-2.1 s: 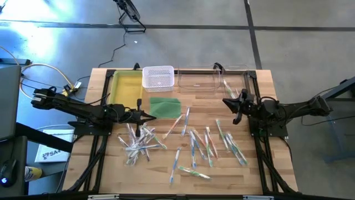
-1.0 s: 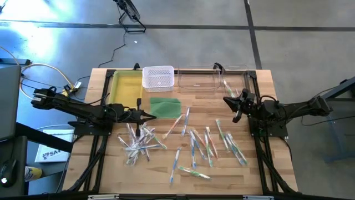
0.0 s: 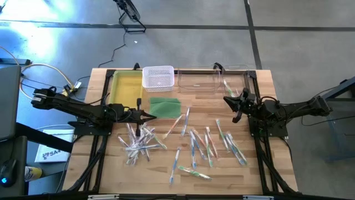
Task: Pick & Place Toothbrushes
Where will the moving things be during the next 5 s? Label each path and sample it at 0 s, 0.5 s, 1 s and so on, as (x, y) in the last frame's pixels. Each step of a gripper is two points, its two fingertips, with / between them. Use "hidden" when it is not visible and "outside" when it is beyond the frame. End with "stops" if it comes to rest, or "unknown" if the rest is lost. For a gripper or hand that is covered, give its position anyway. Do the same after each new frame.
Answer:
robot's left gripper: (157, 118)/(157, 118) (157, 118)/(157, 118) (160, 119)/(160, 119) (164, 122)/(164, 122) (168, 124)/(168, 128) (172, 122)/(173, 127) (173, 123)/(175, 128) (172, 122)/(174, 127) (170, 123)/(172, 127) (170, 124)/(172, 127) (174, 124)/(174, 125)
robot's right gripper: (223, 98)/(223, 98) (223, 99)/(223, 99) (222, 105)/(222, 105) (221, 105)/(221, 105) (219, 107)/(219, 107) stops

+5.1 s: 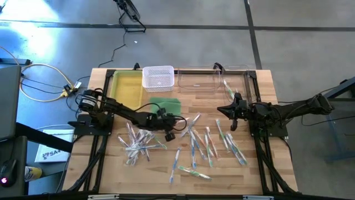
wrapped orange toothbrush: (176, 126) (178, 113) (147, 95) (127, 85) (124, 86) (125, 88) (126, 91) stops
wrapped orange toothbrush: (176, 126) (178, 114) (146, 112) (136, 114) stops
robot's left gripper: (175, 123)/(175, 124) (174, 111)/(174, 112) (145, 90)/(146, 91) (121, 82)/(122, 83) (123, 87)/(124, 88) (126, 88)/(127, 88) (127, 89)/(128, 89) (126, 92)/(126, 92) (126, 88)/(130, 90) stops

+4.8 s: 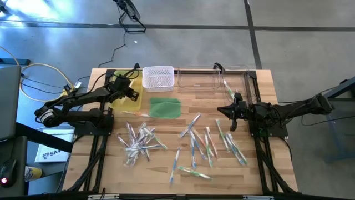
robot's left gripper: (128, 87)/(132, 89) (128, 88)/(132, 90) (134, 86)/(137, 89) (141, 92)/(143, 96) (148, 104)/(149, 109) (151, 110)/(153, 115) (151, 110)/(153, 115) (154, 109)/(155, 115) (159, 111)/(160, 116) (171, 114)/(172, 120) (176, 118)/(177, 123)

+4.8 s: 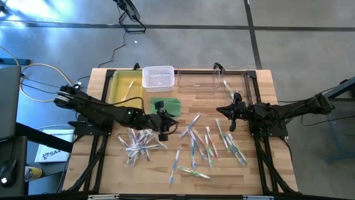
robot's left gripper: (176, 116)/(177, 122) (180, 119)/(181, 125) (182, 123)/(183, 128) (186, 123)/(187, 127) (186, 123)/(188, 128) (182, 123)/(183, 128) (182, 122)/(186, 130) (183, 124)/(187, 133) (183, 126)/(186, 134) (183, 129)/(184, 131) (184, 130)/(184, 131)

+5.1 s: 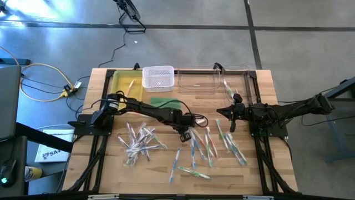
wrapped blue toothbrush: (191, 125) (187, 119) (183, 101) (174, 88) (165, 76) (161, 73) (162, 75) (163, 77) (163, 78) stops
robot's left gripper: (184, 130)/(184, 130) (181, 121)/(181, 121) (174, 104)/(174, 104) (166, 89)/(166, 89) (152, 78)/(152, 78) (150, 78)/(150, 78) (151, 80)/(151, 80) (153, 81)/(153, 81) stops

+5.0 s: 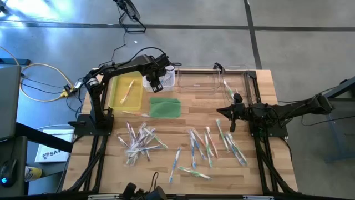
robot's left gripper: (153, 79)/(155, 83) (163, 78)/(164, 82) (176, 93)/(176, 98) (179, 115)/(177, 119) (165, 118)/(164, 123) (160, 117)/(159, 122) (160, 125)/(159, 130) (158, 129)/(157, 133) (151, 141)/(151, 141) (145, 145)/(145, 145) (145, 144)/(143, 149)

